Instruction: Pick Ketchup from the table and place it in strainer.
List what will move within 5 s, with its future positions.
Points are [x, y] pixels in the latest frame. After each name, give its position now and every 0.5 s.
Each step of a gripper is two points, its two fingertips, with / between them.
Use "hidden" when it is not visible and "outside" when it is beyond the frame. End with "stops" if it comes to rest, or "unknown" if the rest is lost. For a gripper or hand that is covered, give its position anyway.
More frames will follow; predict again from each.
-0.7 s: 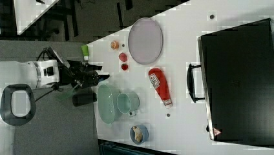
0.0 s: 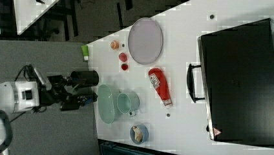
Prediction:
red ketchup bottle: [160, 85] [160, 85] [160, 85] [159, 85] [159, 85] [158, 85] [149, 88] [130, 93] [105, 98] [96, 103] [101, 106]
robot gripper: [93, 99]/[85, 81] [116, 90]/[105, 83] [139, 82]/[126, 84] [152, 79]/[139, 85] [157, 81]/[146, 85] [163, 83]/[153, 86] [157, 87]/[148, 88] [137, 92]/[129, 93] [112, 98]/[104, 99] [102, 103]/[95, 104] [106, 107]/[99, 108]

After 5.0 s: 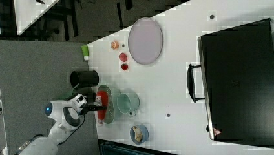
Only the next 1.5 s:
red ketchup bottle: [101, 106] [104, 105] [107, 104] [109, 102]
robot gripper: [107, 107]/[100, 108] [98, 107]/[91, 102] [89, 107]/[82, 96] [80, 106]/[73, 89]

